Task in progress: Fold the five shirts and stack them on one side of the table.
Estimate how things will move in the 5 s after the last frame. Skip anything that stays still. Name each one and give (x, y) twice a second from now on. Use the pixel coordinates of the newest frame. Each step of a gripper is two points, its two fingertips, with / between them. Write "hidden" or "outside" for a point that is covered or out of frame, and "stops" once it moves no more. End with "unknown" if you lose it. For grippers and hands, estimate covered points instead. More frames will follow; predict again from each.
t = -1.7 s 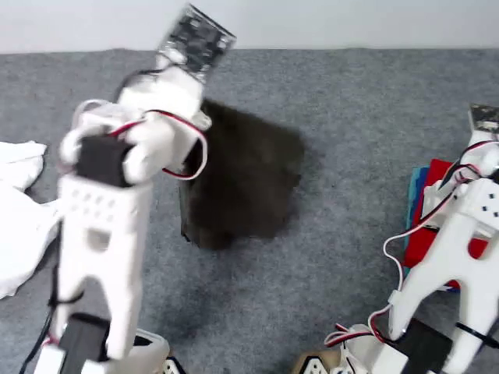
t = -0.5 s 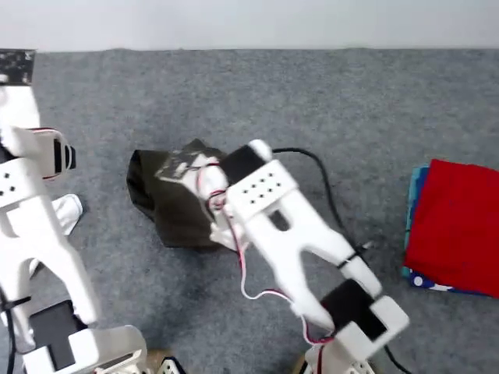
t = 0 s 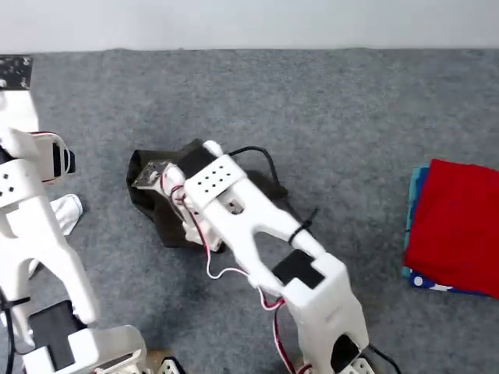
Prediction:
dark olive T-shirt with white print: (201, 195) (201, 196) (201, 196) (229, 190) (257, 184) (279, 175) (274, 154) (250, 133) (209, 155) (232, 166) (240, 172)
left gripper: (48, 193)/(69, 183) (48, 194)/(69, 184) (48, 195)/(69, 185) (98, 206)/(117, 194) (147, 217)/(166, 204) (178, 222)/(196, 209) (128, 205)/(148, 197) (74, 208)/(94, 199) (64, 212)/(85, 202) (80, 214)/(98, 204) (151, 230)/(161, 218)
right gripper: (199, 243)/(206, 224) (200, 240)/(205, 227) (202, 236)/(205, 231) (268, 189)/(271, 184) (333, 143)/(336, 137) (383, 85)/(387, 80) (356, 6)/(363, 2) (263, 4)/(271, 0) (186, 4)/(194, 0) (296, 11)/(303, 7) (324, 49)/(330, 45)

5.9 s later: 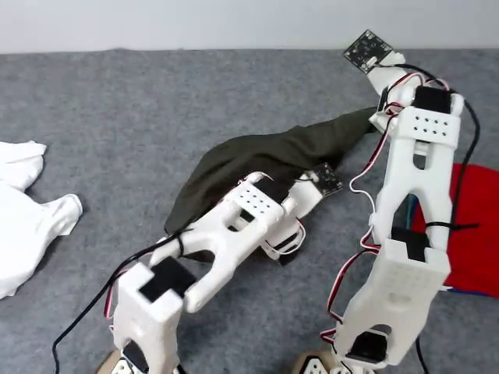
dark olive T-shirt with white print: (256, 182) (257, 175) (258, 168) (241, 160) (221, 164) (238, 213) (236, 217) (236, 217) (236, 214) (237, 210) (239, 210)
left gripper: (279, 259)/(274, 245) (232, 201)/(231, 191) (185, 143)/(188, 138) (116, 112)/(120, 109) (51, 129)/(57, 122) (80, 241)/(92, 225) (159, 258)/(170, 239) (192, 276)/(196, 259) (200, 265)/(200, 255) (195, 251)/(197, 242) (190, 261)/(196, 249)
right gripper: (374, 117)/(377, 111) (394, 115)/(397, 109) (415, 112)/(418, 107) (417, 112)/(420, 107) (401, 118)/(404, 113) (370, 140)/(372, 135) (357, 145)/(360, 140) (355, 146)/(357, 141) (361, 145)/(363, 140) (373, 141)/(375, 135) (378, 134)/(380, 129)

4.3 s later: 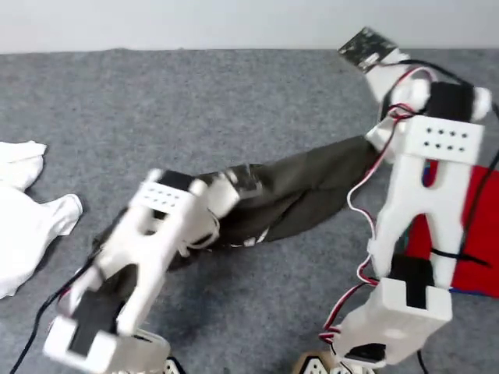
left gripper: (196, 246)/(198, 240) (192, 257)/(197, 246) (187, 268)/(195, 252) (180, 271)/(191, 253) (165, 242)/(173, 230) (150, 213)/(156, 208) (165, 220)/(170, 212) (200, 251)/(204, 235) (211, 250)/(217, 231) (206, 227)/(214, 210) (212, 234)/(218, 214)
right gripper: (370, 143)/(373, 138) (376, 137)/(378, 132) (381, 131)/(384, 125) (385, 125)/(388, 120) (382, 125)/(384, 119) (379, 124)/(381, 119) stops

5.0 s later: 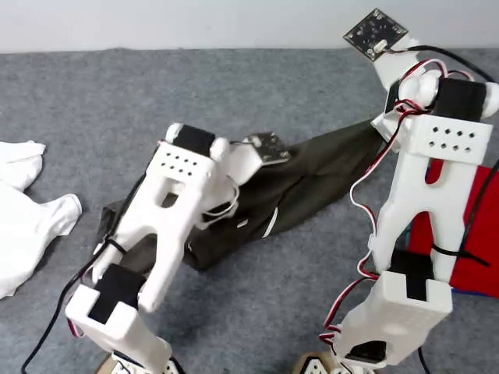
dark olive T-shirt with white print: (239, 204) (239, 204) (239, 204) (238, 202) (237, 201) (240, 205) (244, 214) stops
left gripper: (212, 234)/(218, 214) (198, 241)/(202, 221) (193, 236)/(196, 225) (193, 216)/(195, 210) (187, 201)/(191, 196) (199, 248)/(204, 238) (214, 290)/(218, 270) (236, 302)/(235, 280) (256, 308)/(251, 287) (259, 300)/(256, 288) (262, 274)/(262, 268)
right gripper: (377, 127)/(379, 122) (377, 127)/(379, 122) (377, 127)/(379, 122) (377, 127)/(379, 122) (377, 127)/(379, 122) (394, 130)/(396, 124) (399, 131)/(402, 125) (399, 131)/(401, 125) (398, 131)/(401, 125) (394, 130)/(397, 125) (391, 130)/(394, 125)

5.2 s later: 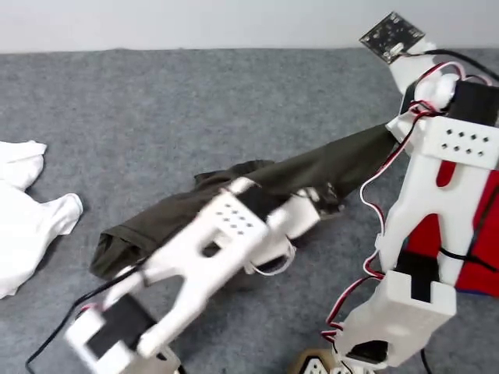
dark olive T-shirt with white print: (244, 213) (245, 179) (245, 146) (244, 178) (247, 217) (261, 201) (270, 185) (265, 180) (261, 197) (258, 218) (257, 229)
left gripper: (264, 261)/(264, 255) (155, 171)/(157, 169) (45, 81)/(51, 84) (1, 83)/(7, 86) (17, 115)/(23, 117) (58, 101)/(65, 103) (95, 84)/(102, 86) (108, 77)/(115, 80) (117, 112)/(123, 114) (131, 176)/(136, 175) (137, 217)/(141, 214)
right gripper: (391, 130)/(394, 125) (434, 99)/(437, 95) (476, 68)/(481, 65) (493, 120)/(497, 117) (484, 160)/(490, 157) (461, 102)/(468, 99) (432, 50)/(440, 46) (395, 49)/(402, 45) (381, 97)/(387, 93) (362, 176)/(366, 171) (351, 232)/(354, 226)

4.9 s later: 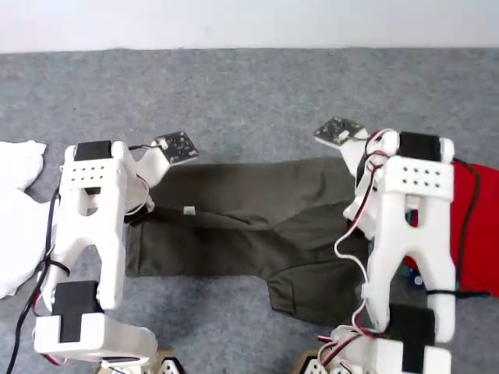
dark olive T-shirt with white print: (257, 228) (256, 233) (256, 235) (255, 236) (254, 236) (254, 236) (254, 236) (254, 236) (254, 236) (252, 233) (247, 228)
left gripper: (137, 215)/(142, 212) (134, 225)/(139, 222) (130, 239)/(136, 235) (116, 248)/(127, 238) (136, 248)/(149, 233) (218, 269)/(223, 249) (292, 311)/(289, 290) (304, 328)/(298, 308) (302, 319)/(301, 312) (306, 304)/(305, 298) (312, 265)/(311, 259)
right gripper: (352, 221)/(356, 215) (346, 277)/(349, 271) (343, 295)/(346, 288) (347, 296)/(344, 280) (364, 276)/(360, 256) (394, 246)/(388, 224) (402, 237)/(396, 216) stops

